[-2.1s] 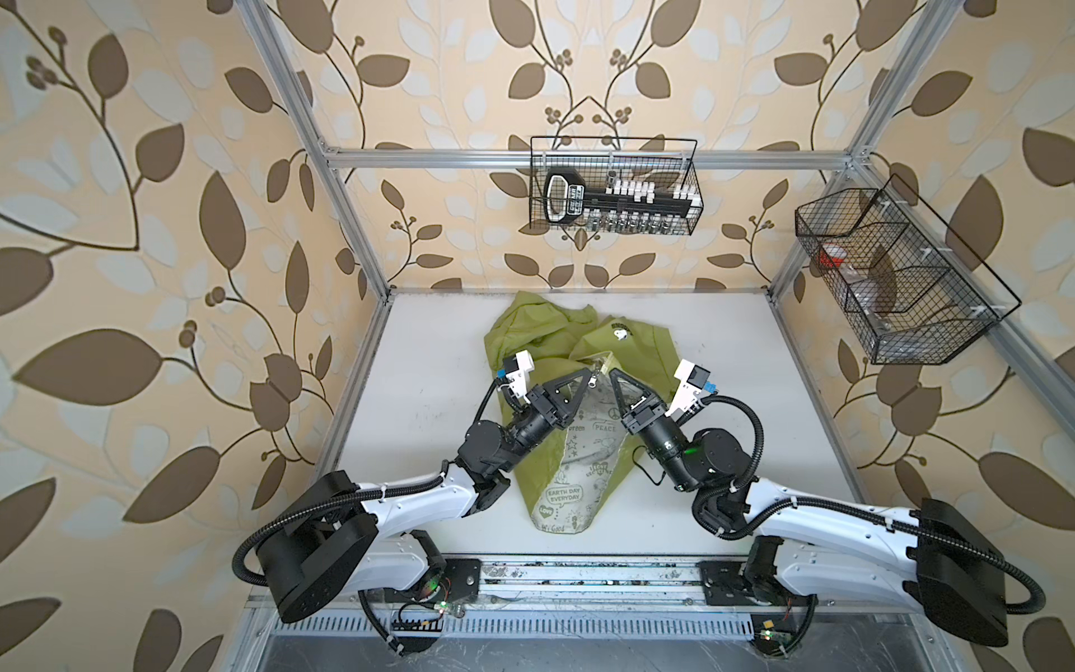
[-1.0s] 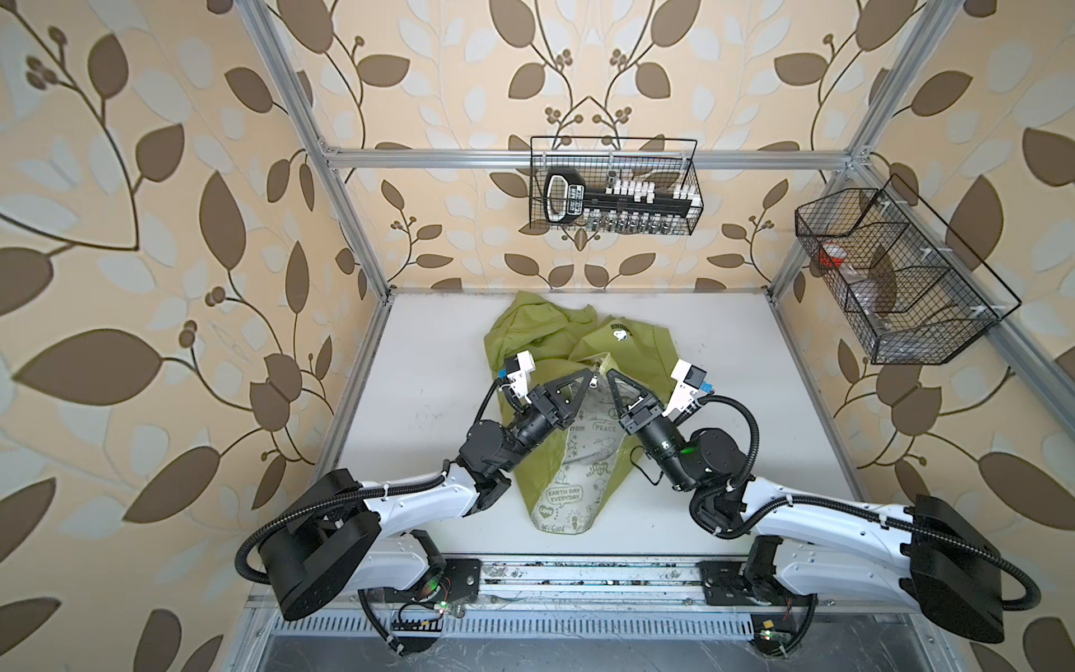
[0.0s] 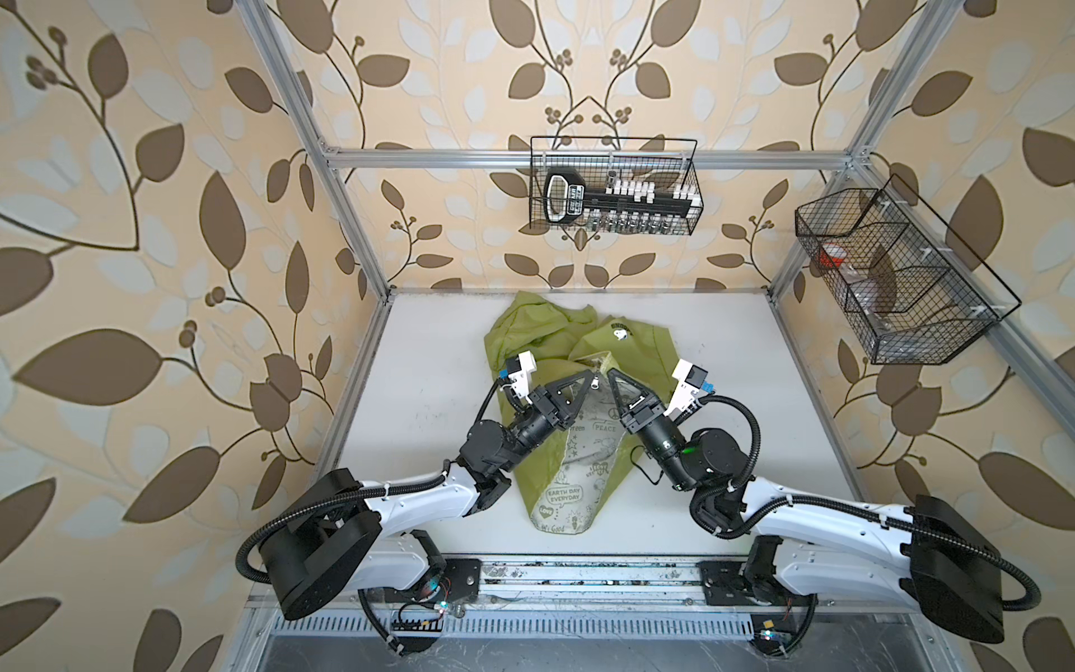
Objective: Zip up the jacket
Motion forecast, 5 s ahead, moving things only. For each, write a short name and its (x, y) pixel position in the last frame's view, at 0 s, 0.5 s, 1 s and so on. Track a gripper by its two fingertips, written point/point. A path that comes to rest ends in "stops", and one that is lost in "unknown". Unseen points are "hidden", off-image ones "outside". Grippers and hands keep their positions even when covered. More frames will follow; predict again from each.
robot's right gripper: (610, 372)/(610, 372) (610, 374)/(610, 374) (612, 375)/(612, 375) (612, 377)/(612, 377) (611, 378)/(611, 378) (609, 380)/(610, 380) (615, 384)/(615, 384) (613, 386)/(613, 386) stops

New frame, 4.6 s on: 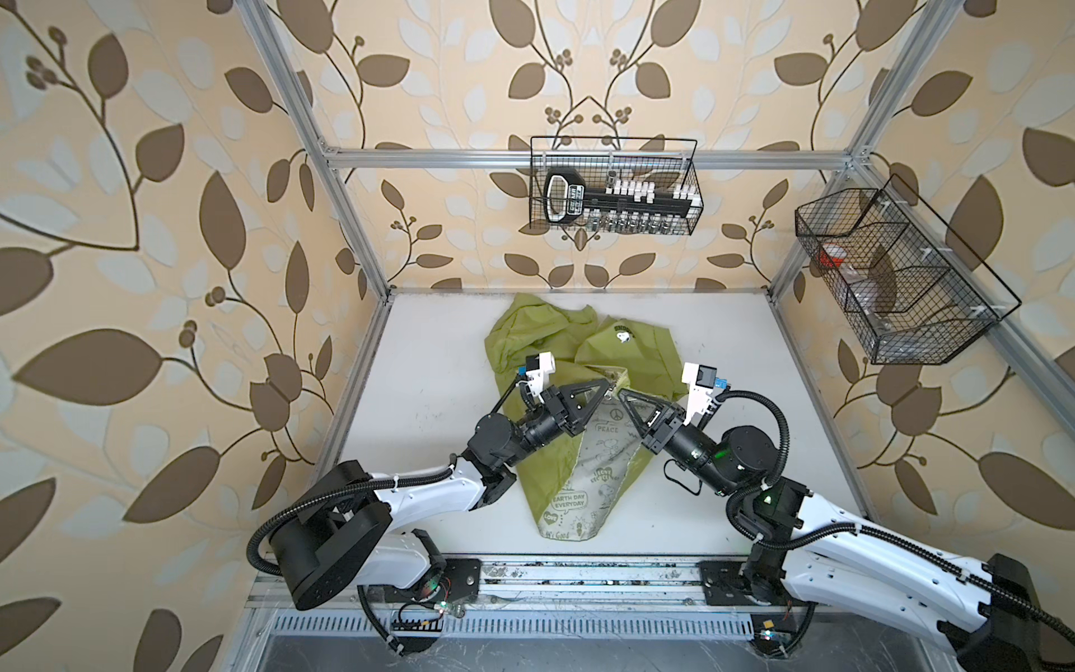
robot's left gripper: (607, 382)/(607, 382) (607, 383)/(607, 382) (608, 384)/(608, 383) (608, 384)/(608, 384) (608, 384)/(608, 383) (594, 389)/(594, 389) (577, 403)/(577, 402) (568, 407)/(568, 407) (567, 401)/(567, 401) (563, 403)/(563, 403) (561, 413)/(561, 413)
robot's right gripper: (619, 393)/(620, 393) (616, 394)/(616, 394) (617, 398)/(617, 398) (618, 399)/(618, 399) (608, 416)/(612, 415) (608, 457)/(621, 453) (632, 479)/(655, 479) (629, 515)/(639, 516) (573, 485)/(579, 487) (583, 480)/(600, 481) (620, 440)/(637, 435)

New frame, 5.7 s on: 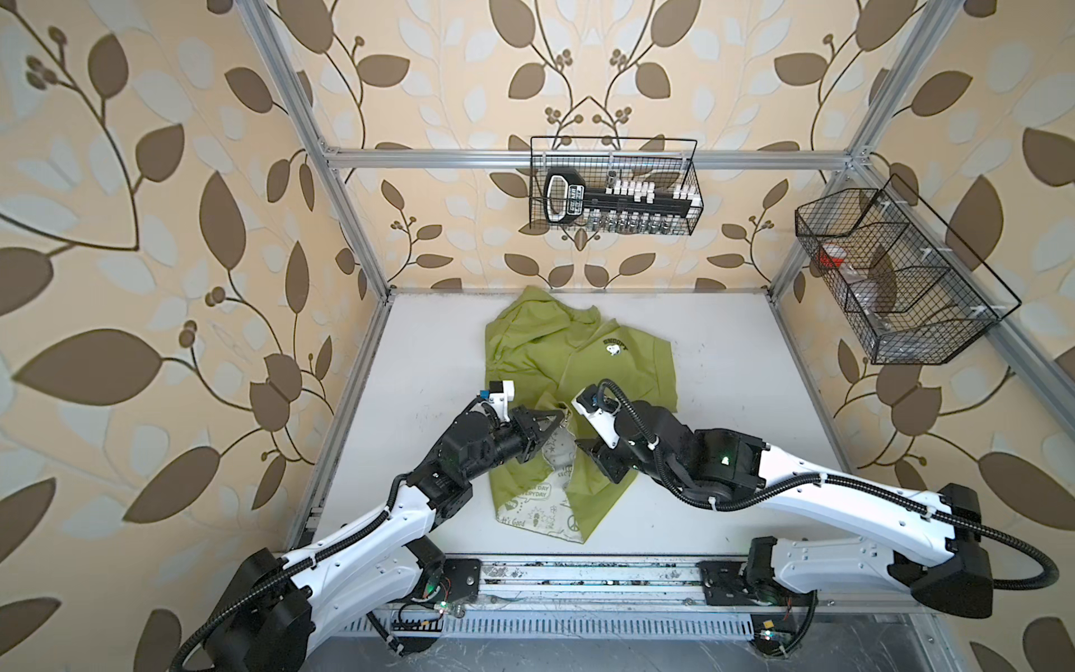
robot's right gripper: (577, 442)/(594, 422) (570, 433)/(585, 416) (569, 436)/(584, 418) (565, 439)/(580, 420) (565, 440)/(577, 425) (567, 436)/(576, 425) (569, 432)/(573, 427) (569, 430)/(570, 429) (571, 426)/(572, 425) (579, 421)/(580, 420) (579, 422)/(580, 421)

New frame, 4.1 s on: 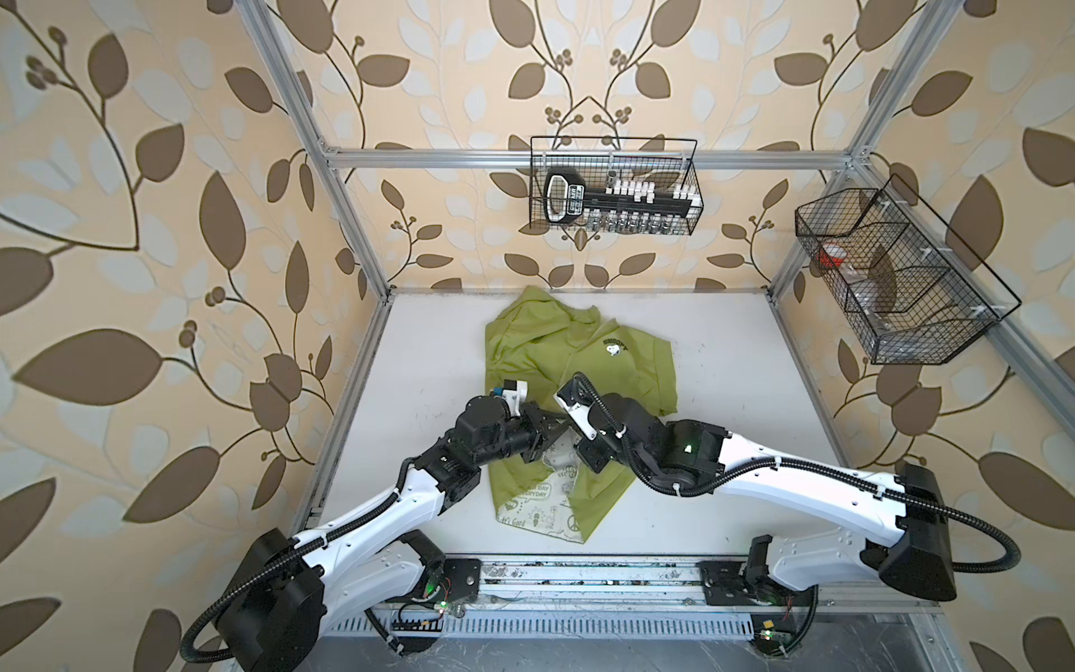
robot's left gripper: (572, 421)/(573, 420) (573, 423)/(574, 423) (573, 424)/(574, 424) (573, 424)/(573, 424) (573, 425)/(573, 424) (573, 425)/(573, 425) (573, 425)/(573, 425) (572, 427)/(572, 426) (569, 429)/(569, 428) (564, 431)/(564, 430) (558, 438)/(558, 437)

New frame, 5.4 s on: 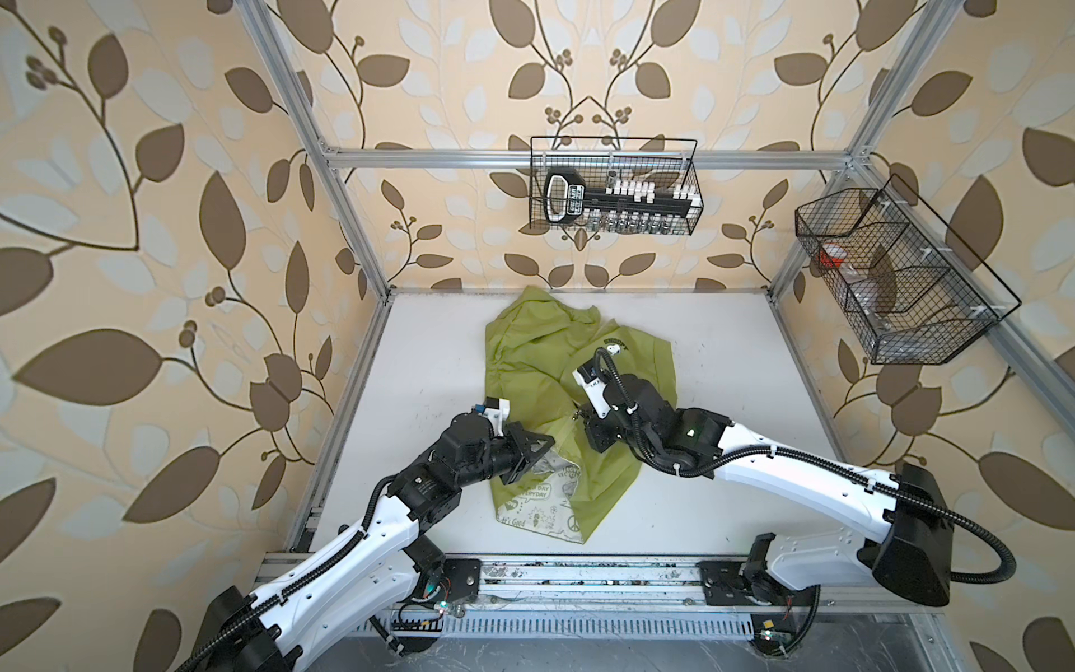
green jacket: (568, 407) (568, 407) (568, 408) (567, 408) (567, 408) (566, 408) (564, 408) (599, 395) (658, 378) (658, 391) (611, 378)
robot's left gripper: (553, 442)/(553, 442) (548, 451)/(548, 450) (543, 459)/(544, 458) (534, 462)/(535, 462) (524, 451)/(524, 450) (510, 436)/(511, 435) (505, 411)/(506, 411) (597, 284)/(597, 284) (715, 276)/(716, 276) (597, 284)/(598, 284) (573, 299)/(574, 299)
robot's right gripper: (581, 410)/(582, 409) (581, 408)/(582, 407) (584, 405)/(585, 404) (584, 395)/(585, 395) (583, 391)/(584, 390) (574, 392)/(575, 392) (568, 381)/(569, 380) (621, 299)/(622, 299) (731, 286)/(732, 287) (646, 340)/(646, 340) (622, 334)/(623, 334)

